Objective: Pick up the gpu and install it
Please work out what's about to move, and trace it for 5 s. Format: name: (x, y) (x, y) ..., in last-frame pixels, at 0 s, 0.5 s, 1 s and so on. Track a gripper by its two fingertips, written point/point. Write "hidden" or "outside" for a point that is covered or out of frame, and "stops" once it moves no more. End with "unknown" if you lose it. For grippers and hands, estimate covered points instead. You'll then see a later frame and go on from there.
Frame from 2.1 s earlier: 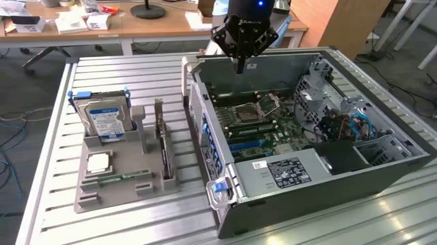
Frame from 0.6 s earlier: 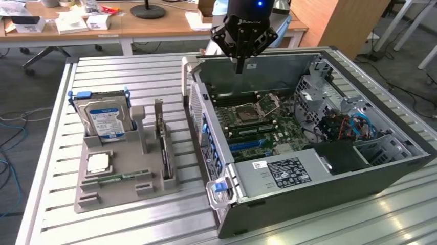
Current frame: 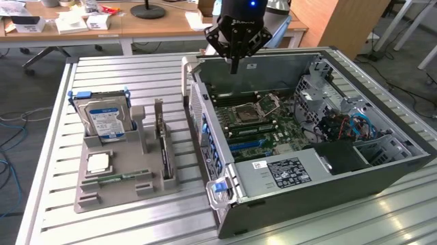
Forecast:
gripper: (231, 70)/(231, 70) (224, 71)/(224, 71) (217, 72)/(217, 72) (208, 73)/(208, 73) (200, 74)/(200, 74) (192, 75)/(192, 75) (184, 76)/(184, 76) (176, 77)/(176, 77) (169, 78)/(169, 78) (163, 79)/(163, 79) (162, 79)/(161, 79)

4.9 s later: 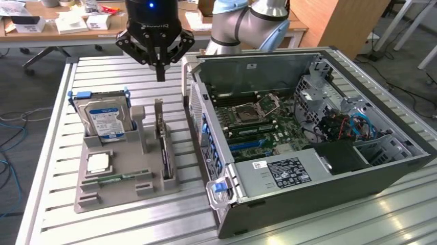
gripper: (162, 79)/(161, 79) (161, 80)/(161, 80) (161, 81)/(161, 81) (160, 84)/(159, 84) (159, 87)/(159, 87) (159, 91)/(159, 91) (159, 94)/(159, 94) (159, 95)/(158, 95) (158, 97)/(158, 97) (158, 100)/(158, 100) (158, 101)/(158, 101)

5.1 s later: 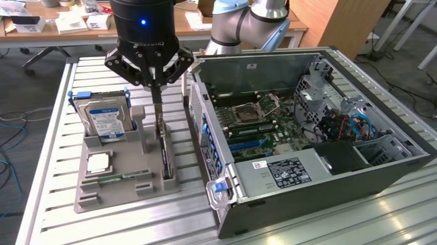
gripper: (158, 101)/(158, 101) (158, 101)/(158, 101) (158, 101)/(158, 101) (162, 100)/(154, 101) (167, 100)/(149, 101) (169, 99)/(147, 101) (169, 100)/(147, 102) (169, 104)/(148, 106) (170, 107)/(148, 109) (170, 111)/(149, 113) (170, 114)/(150, 116)

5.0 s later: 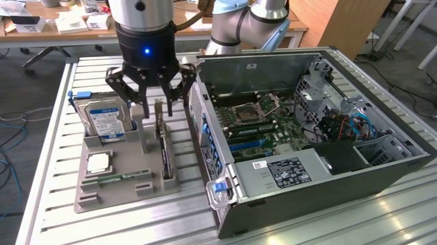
gripper: (170, 114)/(150, 116) (170, 118)/(150, 120) (171, 121)/(151, 123) (171, 124)/(152, 126) (171, 127)/(152, 129) (172, 129)/(153, 132) (172, 132)/(153, 134) (172, 134)/(153, 136) (172, 136)/(154, 138) stops

